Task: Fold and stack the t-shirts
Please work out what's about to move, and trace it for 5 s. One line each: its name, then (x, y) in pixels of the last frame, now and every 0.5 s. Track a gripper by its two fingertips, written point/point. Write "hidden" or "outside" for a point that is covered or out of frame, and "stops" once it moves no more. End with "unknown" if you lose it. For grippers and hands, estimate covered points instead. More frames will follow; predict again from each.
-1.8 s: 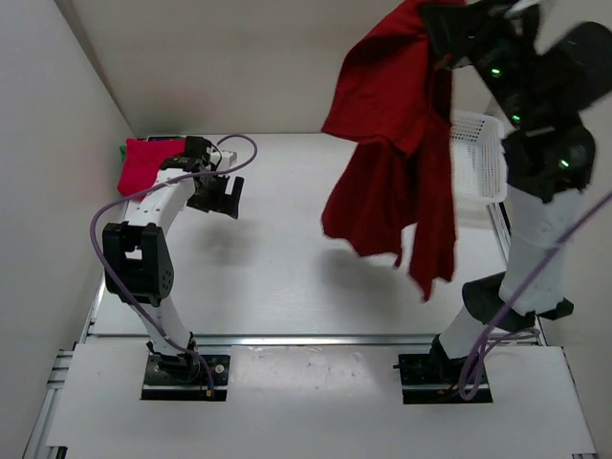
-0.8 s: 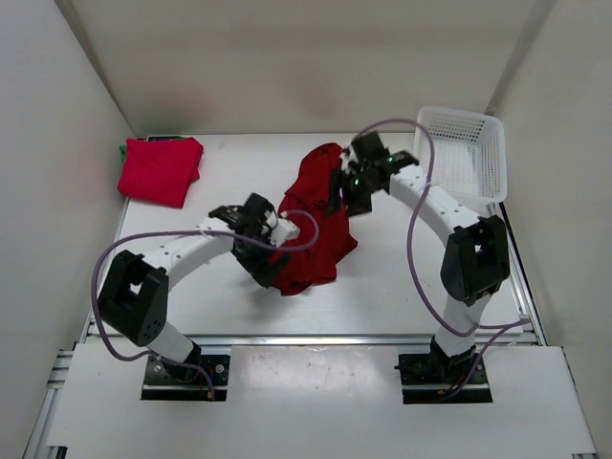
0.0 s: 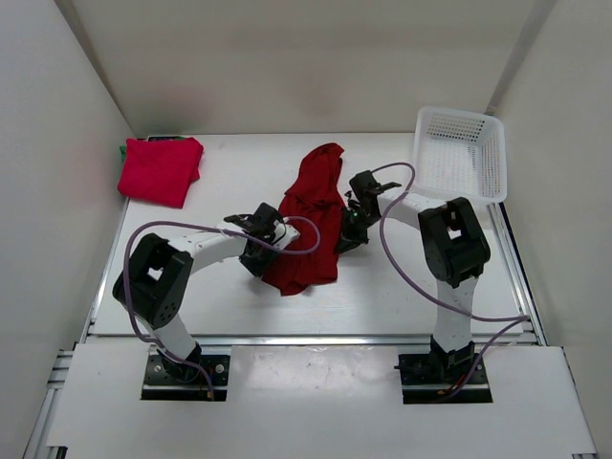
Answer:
dark red t-shirt: (308, 227) (343, 256) (359, 269) (359, 271) (360, 271) (343, 241) (307, 183) (295, 214) (299, 238) (303, 238) (308, 237)
robot's left gripper: (258, 274)/(258, 274) (227, 263)/(227, 263) (239, 275)/(241, 277) (278, 272)/(285, 281) (305, 278)/(317, 300) (319, 288)/(319, 288) (224, 170)/(224, 170) (218, 223)/(223, 227) (224, 263)/(227, 268) (216, 266)/(223, 278) (229, 254)/(229, 254)
robot's right gripper: (336, 252)/(336, 252) (389, 288)/(390, 289) (384, 250)/(393, 253) (373, 246)/(376, 246) (376, 213)/(376, 213) (390, 207)/(390, 207) (382, 149)/(382, 149) (365, 223)/(365, 223) (369, 244)/(369, 244) (365, 245)/(365, 245) (371, 244)/(371, 244)

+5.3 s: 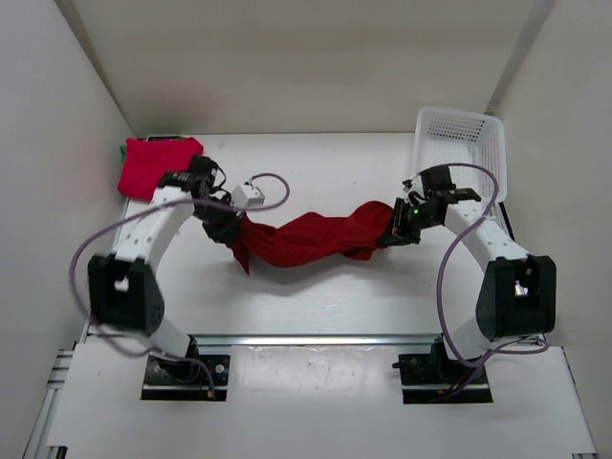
dark red t-shirt: (313, 236) (306, 234) (308, 234) (308, 234) (310, 233) (310, 164) (307, 161) (304, 213) (303, 245) stops
robot's left gripper: (233, 243)/(233, 243) (212, 219)/(236, 222) (230, 229)/(232, 230) (237, 231)/(247, 239) (240, 236)/(240, 236) (190, 98)/(190, 98) (211, 239)/(211, 239) (208, 285)/(208, 285) (207, 292)/(207, 292) stops
robot's right gripper: (377, 244)/(377, 244) (364, 237)/(364, 237) (366, 239)/(366, 239) (365, 241)/(365, 241) (368, 238)/(368, 238) (383, 97)/(383, 97) (376, 261)/(379, 262) (373, 259)/(384, 261) (333, 264)/(343, 259) (328, 270)/(340, 264) (333, 272)/(337, 270)

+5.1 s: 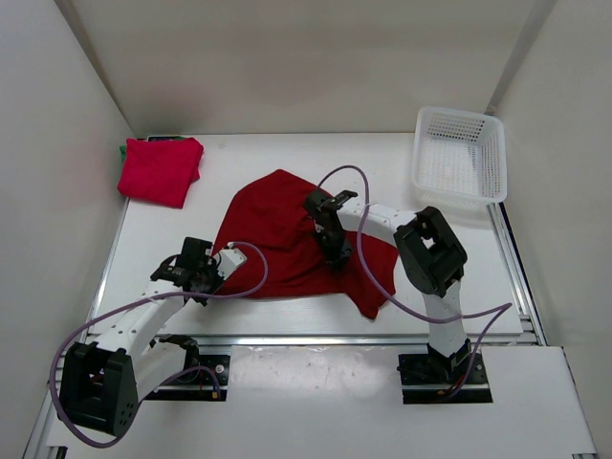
dark red t-shirt: (303, 245) (307, 200) (311, 140) (307, 199) (301, 236) (298, 226) (295, 217) (293, 216) stops
robot's left gripper: (207, 292)/(207, 292) (204, 276)/(204, 276) (154, 91)/(154, 91) (190, 242)/(190, 242) (180, 285)/(180, 285) (179, 259)/(179, 259) (182, 248)/(182, 248) (185, 244)/(185, 244) (179, 239)/(179, 240) (152, 250)/(174, 251) (171, 264)/(191, 263)
robot's right gripper: (335, 271)/(337, 270) (347, 225)/(347, 225) (452, 85)/(452, 85) (396, 258)/(396, 258) (399, 287)/(399, 287) (390, 234)/(390, 234) (388, 201)/(388, 201) (383, 194)/(383, 194) (376, 189)/(379, 190) (373, 211)/(397, 216) (389, 252)/(414, 265)

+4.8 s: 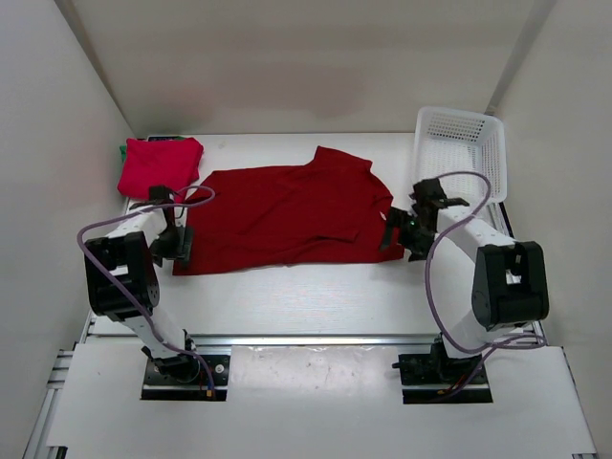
dark red t-shirt: (291, 215) (292, 220) (296, 235) (295, 257) stops
robot's left gripper: (162, 265)/(183, 266) (184, 261)/(190, 261) (179, 274)/(179, 274) (144, 298)/(174, 304) (251, 213)/(266, 232) (345, 288)/(347, 309) (352, 282)/(355, 304) (356, 282)/(359, 298) (358, 288)/(360, 298) (344, 269)/(344, 269) (319, 237)/(331, 255)
robot's right gripper: (381, 249)/(408, 258) (387, 251)/(398, 257) (406, 279)/(406, 279) (407, 309)/(420, 322) (397, 300)/(397, 300) (394, 304)/(394, 304) stops

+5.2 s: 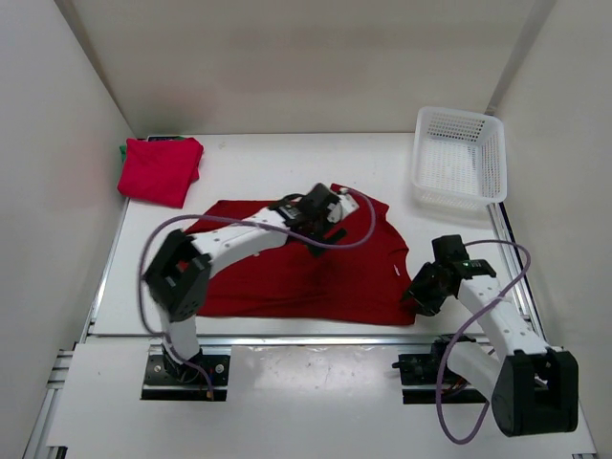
dark red t-shirt: (296, 260) (296, 260) (298, 263) (299, 264) (299, 264) (299, 264) (299, 264) (299, 264) (299, 265) (297, 272) (297, 282)
robot's left gripper: (299, 221)/(318, 245) (161, 254)/(190, 263) (163, 276)/(174, 279) (152, 291)/(163, 296) (179, 221)/(191, 229) (209, 216)/(220, 224) (216, 221)/(224, 228) (218, 225)/(218, 225) (205, 212)/(205, 212) (176, 224)/(176, 224) (164, 255)/(164, 255)
robot's right gripper: (402, 301)/(412, 310) (400, 320)/(418, 336) (404, 331)/(404, 331) (411, 318)/(421, 328) (400, 221)/(407, 223) (396, 203)/(405, 206) (391, 206)/(403, 210) (387, 213)/(388, 213) (388, 202)/(388, 202) (391, 237)/(391, 237) (390, 261)/(390, 261)

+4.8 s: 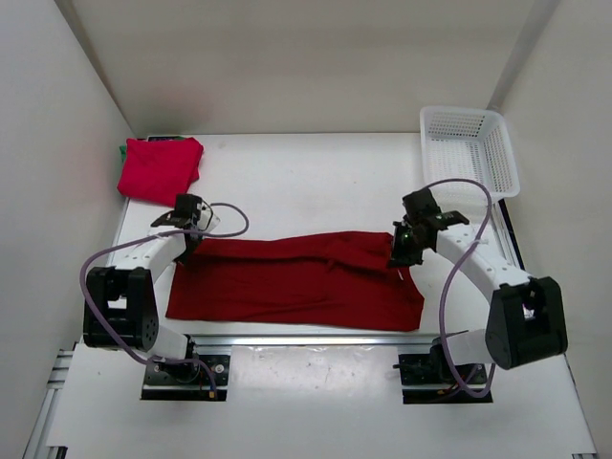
robot's left gripper: (168, 256)/(168, 256) (166, 239)/(166, 239) (168, 264)/(168, 264) (163, 263)/(171, 270) (143, 259)/(157, 270) (281, 226)/(288, 240) (332, 253)/(339, 266) (339, 268)/(341, 270) (341, 271)/(341, 271) (329, 272)/(329, 272) (329, 256)/(329, 256)
robot's right gripper: (389, 265)/(389, 265) (389, 263)/(389, 263) (386, 302)/(386, 302) (379, 302)/(389, 306) (385, 290)/(395, 294) (379, 295)/(391, 300) (378, 304)/(390, 309) (378, 303)/(386, 307) (380, 307)/(380, 307) (373, 322)/(373, 322) (380, 279)/(380, 279)

